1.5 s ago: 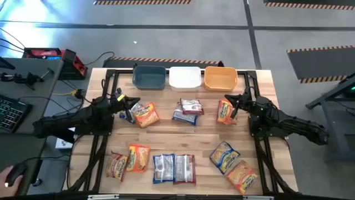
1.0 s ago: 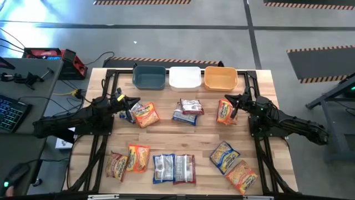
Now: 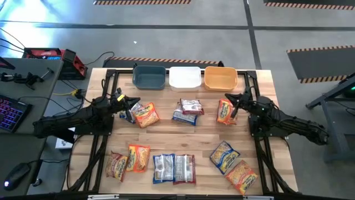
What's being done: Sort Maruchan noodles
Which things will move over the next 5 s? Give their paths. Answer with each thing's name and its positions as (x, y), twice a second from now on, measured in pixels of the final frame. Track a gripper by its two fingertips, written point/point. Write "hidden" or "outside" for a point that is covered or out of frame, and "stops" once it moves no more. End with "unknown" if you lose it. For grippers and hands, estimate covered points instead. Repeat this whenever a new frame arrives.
dark red noodle packet: (192, 107) (192, 107) (192, 107) (192, 107) (191, 107) (189, 106) (188, 104) (190, 108) (194, 116) (194, 120) (194, 120)
robot's right gripper: (225, 94)/(225, 94) (223, 99)/(223, 99) (208, 108)/(209, 104) (190, 113)/(194, 103) (187, 110)/(189, 102) (184, 105)/(185, 103) (182, 103)/(182, 103) (190, 117)/(190, 117) (192, 121)/(194, 116) (186, 111)/(193, 105) (194, 113)/(195, 105)

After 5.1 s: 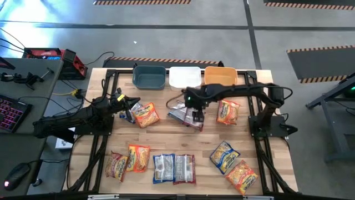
dark red noodle packet: (194, 119) (193, 121) (193, 122) (192, 121) (191, 113) (191, 106) (189, 104) (187, 103) (187, 102) (192, 100) (194, 99)
blue noodle packet: (181, 112) (180, 113) (179, 114) (178, 113) (177, 112) (177, 111) (177, 111) (177, 111) (178, 110) (182, 107) (185, 106)
robot's right gripper: (194, 114)/(194, 106) (192, 115)/(192, 109) (192, 120)/(191, 114) (191, 119)/(191, 118) (188, 108)/(188, 108) (190, 90)/(190, 90) (186, 87)/(186, 87) (178, 98)/(183, 95) (177, 102)/(185, 97) (184, 102)/(190, 97) (188, 99)/(189, 98)

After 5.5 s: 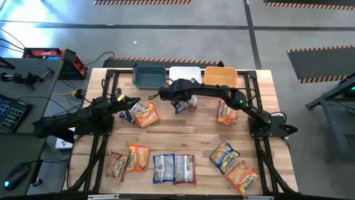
dark red noodle packet: (189, 100) (186, 107) (187, 108) (188, 109) (189, 110) (190, 108) (190, 106) (190, 104) (187, 92) (184, 79) (193, 69)
blue noodle packet: (183, 102) (177, 102) (177, 102) (178, 102) (179, 102) (178, 101) (176, 101) stops
robot's right gripper: (189, 92)/(189, 92) (185, 98)/(185, 98) (186, 108)/(186, 108) (183, 118)/(183, 118) (182, 120)/(188, 114) (184, 115)/(191, 108) (185, 116)/(190, 108) (190, 113)/(194, 107) (191, 109)/(191, 109) (194, 91)/(195, 91) (195, 71)/(195, 71)

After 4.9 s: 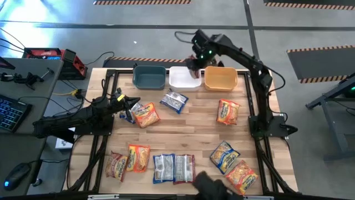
dark red noodle packet: (193, 67) (193, 76) (196, 76) (199, 76) (202, 76) (202, 76) (203, 76) (204, 76) (205, 76) (202, 77) (198, 79)
white plastic bin: (185, 78) (186, 80) (188, 78) (189, 78) (191, 79) (192, 79) (192, 79) stops
robot's right gripper: (194, 70)/(194, 70) (192, 80)/(192, 80) (194, 78)/(194, 78) (198, 78)/(198, 78) (200, 79)/(202, 78) (200, 79)/(201, 78) (202, 76)/(206, 76) (205, 74)/(209, 74) (207, 75)/(212, 74) (206, 69)/(211, 68) (202, 65)/(203, 64)

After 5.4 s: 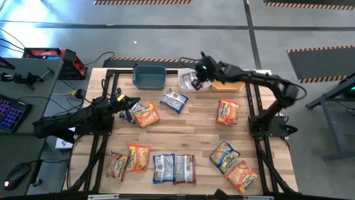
robot's right gripper: (196, 75)/(196, 75) (194, 81)/(196, 79) (191, 79)/(195, 76) (190, 78)/(191, 78) (189, 75)/(189, 75) (189, 84)/(195, 80) (190, 83)/(196, 81) (191, 81)/(193, 80) (192, 76)/(192, 76) (190, 80)/(195, 77) (189, 82)/(195, 79)

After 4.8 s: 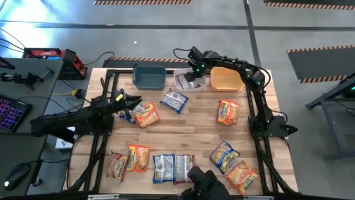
robot's right gripper: (189, 82)/(195, 79) (190, 81)/(194, 79) (191, 80)/(191, 80) (189, 74)/(189, 74) (186, 81)/(188, 79) (186, 81)/(192, 77) (188, 80)/(190, 79) (186, 80)/(186, 80) (188, 82)/(189, 81) (184, 84)/(192, 80) (185, 83)/(186, 82)

